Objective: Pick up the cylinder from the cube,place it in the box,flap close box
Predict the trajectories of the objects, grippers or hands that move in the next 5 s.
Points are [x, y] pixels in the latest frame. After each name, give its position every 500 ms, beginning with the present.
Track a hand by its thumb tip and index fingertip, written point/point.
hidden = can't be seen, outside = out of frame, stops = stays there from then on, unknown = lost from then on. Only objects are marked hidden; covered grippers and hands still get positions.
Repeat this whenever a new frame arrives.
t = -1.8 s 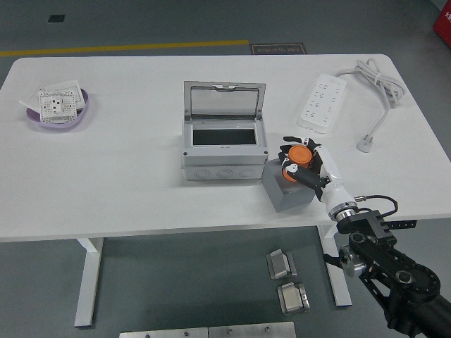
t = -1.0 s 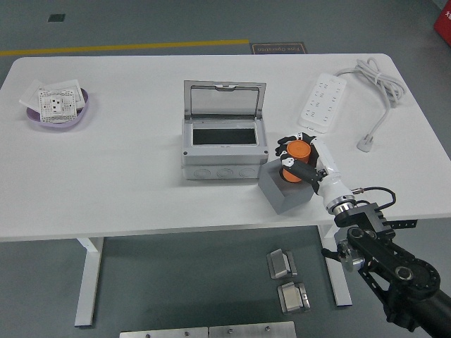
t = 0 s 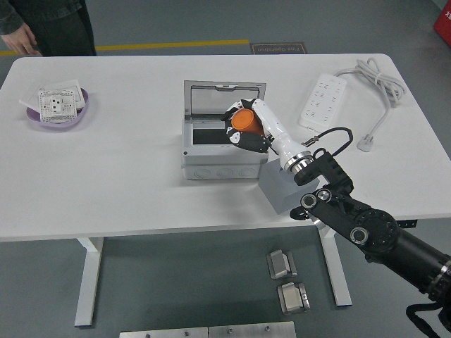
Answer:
orange cylinder: [249, 125] [229, 115] [224, 120] [226, 125] [226, 132] [217, 142] stops
black and white robot hand: [228, 128]/[225, 113] [209, 123]/[206, 101] [205, 130]/[200, 106] [206, 133]/[200, 110] [204, 138]/[199, 113] [195, 149]/[196, 115] [213, 141]/[218, 109] [227, 111]/[234, 77] [213, 85]/[221, 50] [204, 84]/[212, 50] [207, 97]/[215, 66]
human hand on the left: [36, 44]/[35, 54] [58, 36]/[56, 44] [87, 36]/[85, 42] [114, 35]/[112, 41] [143, 37]/[143, 44] [186, 58]/[186, 71] [208, 83]/[210, 101] stops
human hand on the right: outside outside outside outside [227, 77]/[226, 95] [226, 81]/[229, 104] [224, 82]/[229, 110] stops

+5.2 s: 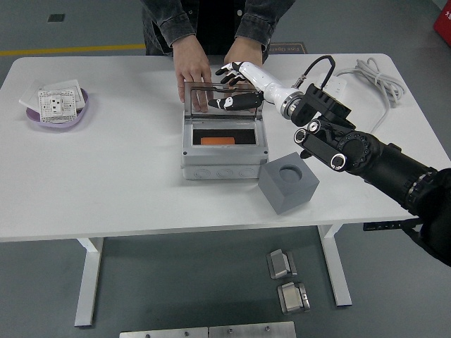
grey box with transparent flap: [225, 133] [225, 139] [222, 148] stops
black and white robot hand: [209, 103]/[216, 73] [202, 123]/[207, 93] [205, 144]/[206, 113] [209, 150]/[209, 117] [209, 165]/[215, 125] [240, 139]/[245, 104] [297, 121]/[291, 95] [331, 108]/[303, 95] [340, 83]/[305, 91] [352, 76]/[312, 85] [360, 70]/[317, 80]
human hand on the left: [210, 82]/[212, 101] [211, 79]/[213, 99] [211, 80]/[214, 102] [211, 80]/[214, 103] [211, 80]/[215, 102] [142, 35]/[138, 46] [61, 6]/[57, 14] outside outside outside outside
human hand on the right: [225, 73]/[226, 107] [224, 72]/[227, 100] [221, 77]/[225, 101] [223, 81]/[224, 106] [223, 80]/[223, 114] [221, 73]/[225, 89] [186, 40]/[188, 50] outside outside outside outside

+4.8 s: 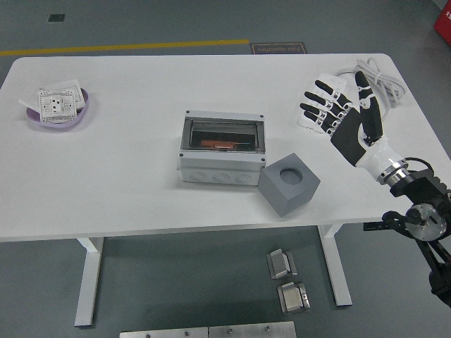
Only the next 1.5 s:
robot's right hand: [332, 82] [337, 78] stops

